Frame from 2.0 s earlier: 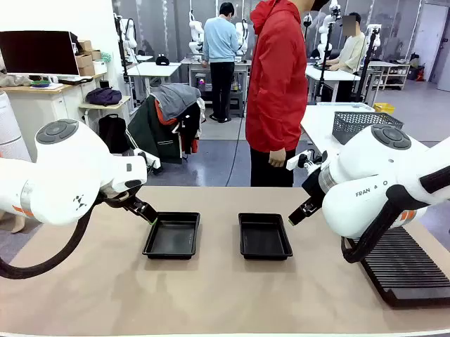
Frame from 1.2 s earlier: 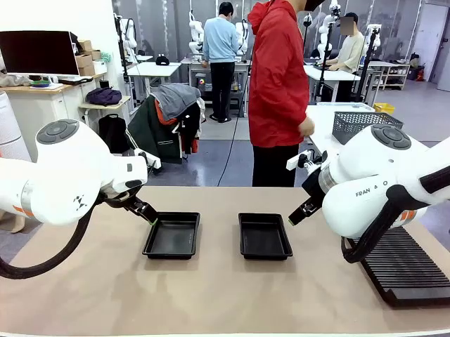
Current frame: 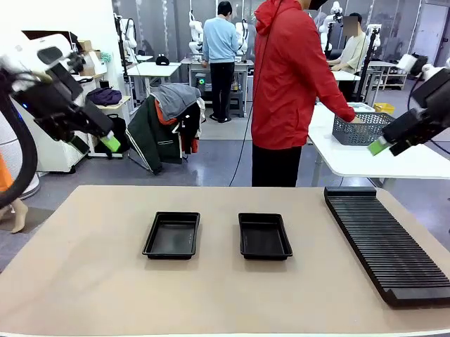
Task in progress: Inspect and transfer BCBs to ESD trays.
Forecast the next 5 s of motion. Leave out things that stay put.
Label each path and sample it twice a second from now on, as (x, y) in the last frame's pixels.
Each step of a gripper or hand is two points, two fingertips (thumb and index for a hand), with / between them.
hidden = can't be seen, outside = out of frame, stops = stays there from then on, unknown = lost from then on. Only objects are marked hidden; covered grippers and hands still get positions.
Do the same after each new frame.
green circuit board: hidden hidden (361, 92) (351, 78) (350, 77) (353, 82) (352, 85) (352, 84) (351, 78) stops
hand on the left: (361, 126)/(366, 129) (362, 116)/(366, 120) (366, 90)/(368, 95) (352, 76)/(355, 79) (354, 76)/(359, 79) (340, 90)/(341, 95) (343, 88)/(344, 92) (347, 84)/(349, 88) (351, 79)/(354, 83) stops
hand on the right: outside outside outside (347, 72)/(353, 72) (348, 71)/(355, 71) (345, 81)/(359, 74) (343, 82)/(359, 77) (343, 80)/(353, 79) (342, 76)/(347, 75) stops
robot's left gripper: (116, 150)/(88, 152) (108, 129)/(77, 138) (106, 121)/(73, 133) (103, 116)/(69, 128) (98, 109)/(62, 122) (89, 108)/(49, 121) (89, 102)/(48, 112) (91, 95)/(50, 104) stops
robot's right gripper: (390, 153)/(370, 152) (422, 147)/(407, 132) outside/(434, 116) outside outside outside stops

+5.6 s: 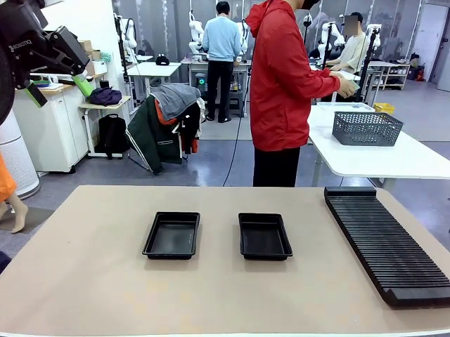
green circuit board: (349, 84) (351, 83) (352, 82) (353, 81) (353, 79) (353, 79) (352, 80) (346, 82) (329, 101) (338, 128) (380, 184)
hand on the left: (352, 84)/(355, 89) (353, 84)/(355, 88) (353, 84)/(354, 87) (353, 83)/(354, 87) (352, 82)/(355, 85) (352, 82)/(355, 85) (351, 81)/(353, 87) (341, 75)/(346, 89) (324, 91)/(326, 107) (290, 124)/(291, 139) (252, 166)/(254, 173)
hand on the right: (340, 78)/(345, 79) outside outside outside outside outside outside (335, 75)/(345, 72) (328, 91)/(336, 91) (338, 117)/(345, 120) (381, 171)/(387, 176)

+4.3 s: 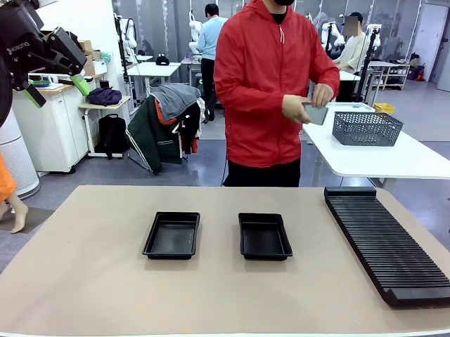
green circuit board: (315, 114) (373, 150) (387, 219) (383, 227) stops
hand on the left: (309, 101)/(310, 120) (261, 159)/(262, 167) (243, 174)/(246, 179) (239, 176)/(241, 181) (231, 181)/(230, 186) (233, 183)/(229, 188) (247, 183)/(243, 188) (269, 174)/(265, 179) (287, 166)/(283, 170) (298, 164)/(294, 169) (301, 166)/(297, 170)
hand on the right: (314, 103)/(321, 106) (375, 138)/(381, 142) (386, 207)/(392, 212) (378, 209)/(383, 214) (353, 175)/(359, 178) (328, 155)/(334, 160) (310, 150)/(311, 155) outside outside outside outside
robot's right gripper: outside outside outside outside outside outside outside outside outside/(443, 135) (425, 154)/(425, 169) (410, 175)/(417, 197)

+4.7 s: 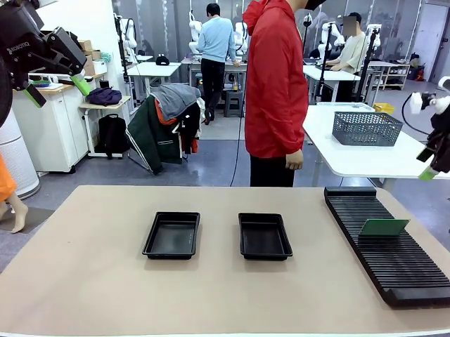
hand on the left: (302, 165)/(298, 169) (301, 167)/(297, 171) (300, 169)/(296, 173) (299, 170)/(295, 174) (300, 167)/(296, 171) (300, 165)/(296, 169) (307, 155)/(302, 160) (336, 138)/(337, 143) (359, 122)/(364, 127) (358, 109)/(361, 113) (356, 96)/(359, 100)
robot's right gripper: (418, 163)/(421, 181) (405, 182)/(414, 205) (395, 197)/(405, 220) (389, 208)/(400, 231) (388, 207)/(400, 230) (388, 207)/(400, 230) (385, 209)/(396, 230) (383, 214)/(393, 231) (385, 219)/(393, 231) (386, 221)/(391, 230) (387, 224)/(389, 228)

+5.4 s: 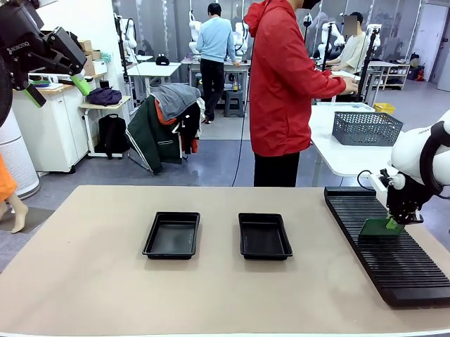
green circuit board: (383, 227) (394, 208) (406, 188) (417, 168) (436, 142) (439, 135) (439, 135) (439, 135) (413, 144) (365, 156) (298, 164)
hand on the left: (355, 85)/(357, 90) (351, 90)/(351, 96) (346, 95)/(345, 102) (342, 100)/(338, 108) (340, 98)/(338, 106) (340, 94)/(339, 100) (347, 94)/(346, 99) (351, 92)/(351, 97) (352, 91)/(352, 96) (352, 91)/(352, 97) (349, 92)/(349, 97)
hand on the right: (346, 80)/(353, 80) (344, 82)/(355, 80) (343, 84)/(357, 80) (341, 86)/(359, 79) (340, 88)/(358, 78) (339, 88)/(354, 83) (338, 87)/(348, 87) (338, 86)/(345, 87) stops
robot's right gripper: (388, 225)/(388, 226) (388, 225)/(389, 225) (402, 203)/(402, 203) (424, 167)/(424, 168) (448, 139)/(449, 140) outside outside outside (425, 146)/(425, 146) (365, 159)/(365, 159) (299, 168)/(298, 168)

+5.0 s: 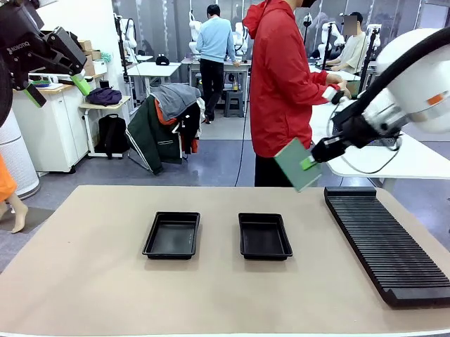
green circuit board: (298, 164) (243, 179) (209, 195) (190, 209) (183, 225) (181, 226) (181, 226) (177, 229) (174, 230) (172, 231) (169, 232)
hand on the left: (349, 92)/(349, 97) outside (354, 93)/(353, 98) outside (357, 84)/(356, 89) outside outside outside outside outside outside
robot's right gripper: (299, 168)/(298, 168) (246, 180)/(246, 180) (212, 196)/(211, 195) (191, 210)/(191, 209) (184, 224)/(184, 224) (183, 225)/(182, 225) (183, 226)/(182, 225) (179, 227)/(179, 226) (175, 228)/(175, 227) (173, 228)/(172, 228) (171, 229)/(171, 229)

